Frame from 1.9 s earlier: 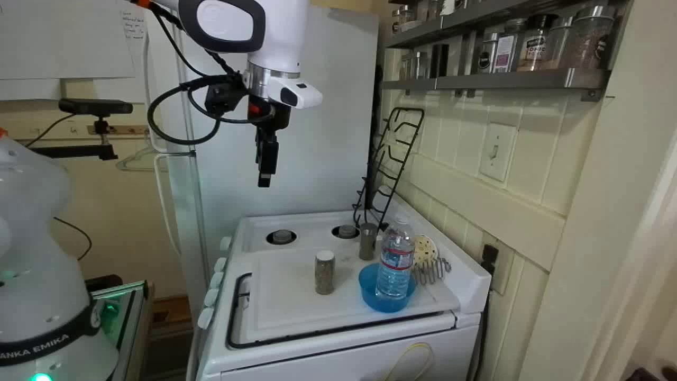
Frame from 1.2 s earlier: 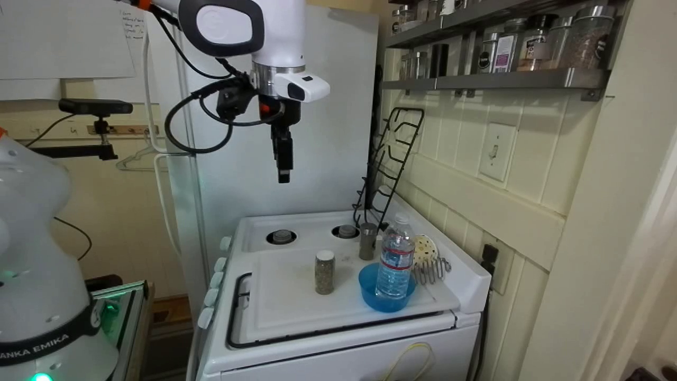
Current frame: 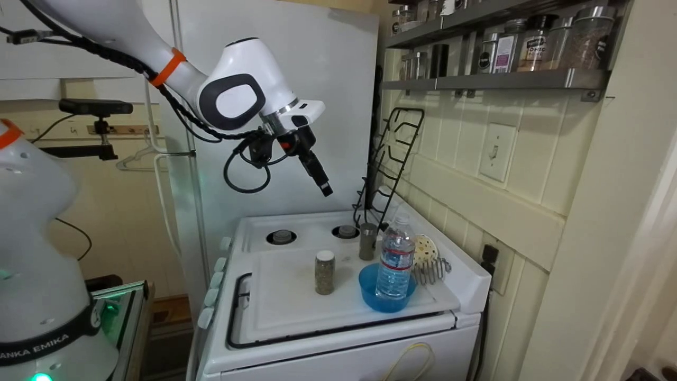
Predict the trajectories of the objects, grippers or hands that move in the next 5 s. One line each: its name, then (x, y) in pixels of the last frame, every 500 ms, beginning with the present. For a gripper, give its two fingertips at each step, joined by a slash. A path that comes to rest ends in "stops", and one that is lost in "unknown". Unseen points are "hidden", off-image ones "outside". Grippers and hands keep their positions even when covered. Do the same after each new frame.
gripper: (329, 194)/(319, 181) (328, 190)/(319, 178) (307, 199)/(307, 183) (312, 223)/(319, 207) stops

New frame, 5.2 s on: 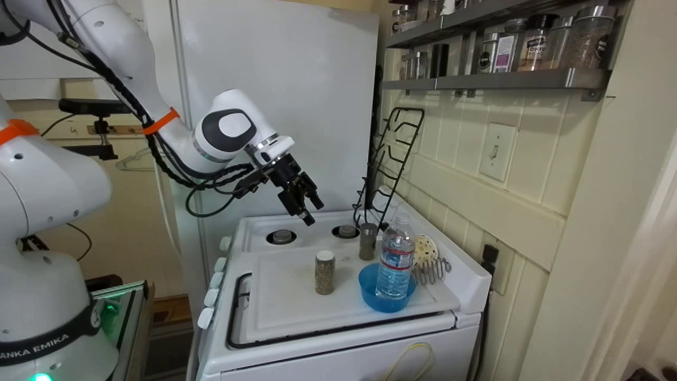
gripper: (313, 224)/(320, 209) (313, 224)/(320, 209) (313, 224)/(320, 209) (315, 218)/(323, 203) (313, 229)/(327, 213) (315, 239)/(331, 224) (324, 223)/(336, 206) (328, 222)/(337, 206) (327, 236)/(337, 219) (336, 251)/(347, 233) (341, 239)/(349, 223)

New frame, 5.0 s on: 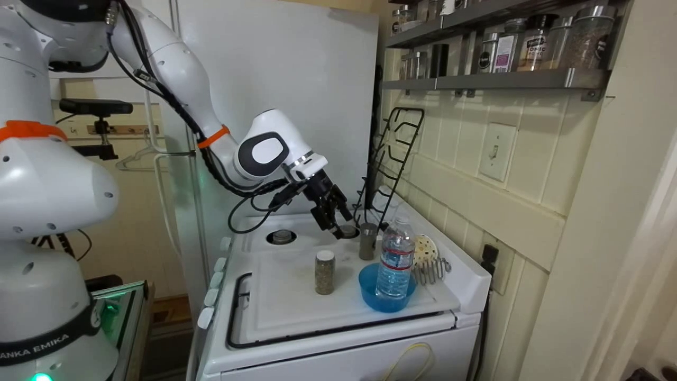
spice jar with silver lid: (367, 241) (367, 241) (369, 242) (370, 242) (371, 242) (373, 241) (379, 211) (386, 180) (378, 159) stops
gripper: (341, 239)/(349, 223) (342, 248)/(350, 232) (353, 260)/(362, 244) (356, 257)/(364, 243) (363, 261)/(370, 249) (372, 259)/(376, 253) (384, 233)/(386, 226) (392, 197)/(390, 190) (380, 174)/(375, 166) stops

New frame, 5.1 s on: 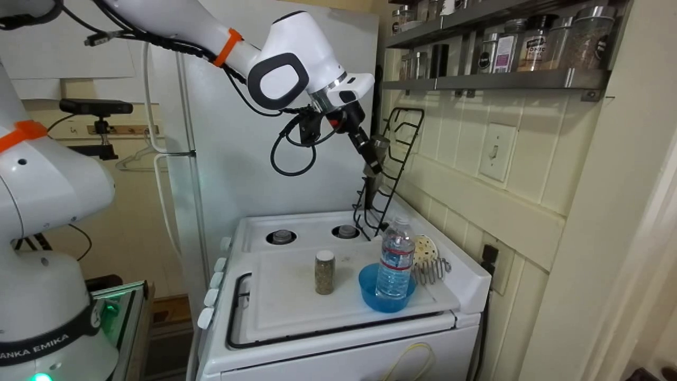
spice jar with silver lid: (376, 157) (384, 154) (416, 132) (426, 85) (428, 42) (427, 24) (426, 29) (427, 34) (427, 39) (427, 43) (426, 45)
gripper: (379, 173)/(374, 166) (386, 172)/(381, 165) (426, 152)/(420, 145) (438, 99)/(429, 94) (444, 46)/(431, 48) (446, 26)/(433, 38) (446, 25)/(434, 43) (441, 40)/(429, 56) (447, 41)/(437, 59) stops

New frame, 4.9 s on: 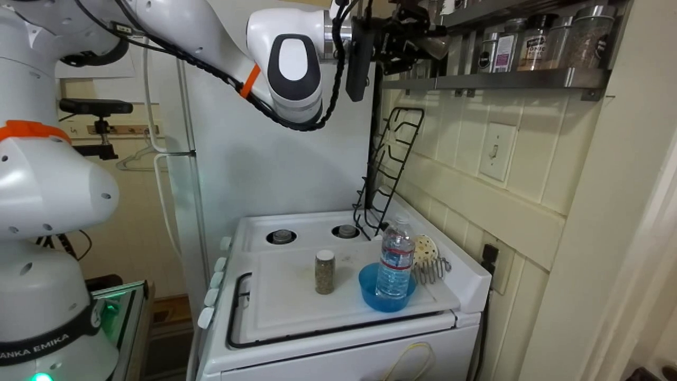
spice jar with silver lid: (426, 43) (425, 52) (437, 50) (442, 54) (447, 59) (451, 59) (455, 58) (455, 57) (451, 56) stops
gripper: (444, 37)/(435, 58) (442, 48)/(433, 66) (456, 47)/(446, 64) (460, 50)/(450, 66) (463, 59)/(452, 74) (472, 59)/(460, 74) (472, 61)/(460, 74) (475, 55)/(461, 67) (469, 56)/(454, 66) (462, 63)/(446, 70) (462, 64)/(446, 70)

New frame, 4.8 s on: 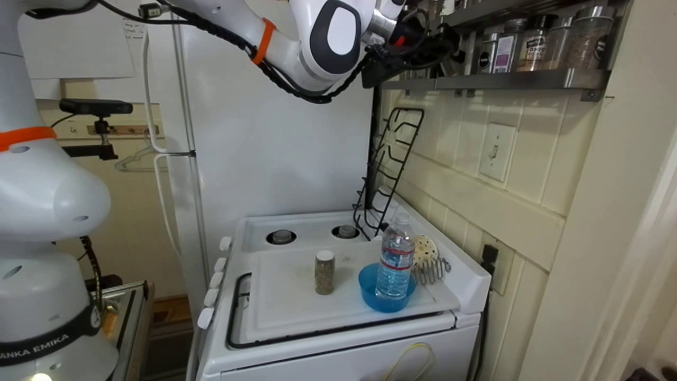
spice jar with silver lid: (447, 56) (446, 57) (453, 60) (454, 59) (455, 57) stops
gripper: (462, 63)/(446, 70) (460, 63)/(444, 70) (467, 64)/(452, 72) (466, 64)/(451, 72) (470, 68)/(454, 75) (468, 65)/(452, 71) (468, 65)/(452, 70) (473, 70)/(458, 73) (474, 71)/(458, 74) (469, 68)/(453, 72) (468, 69)/(453, 72)

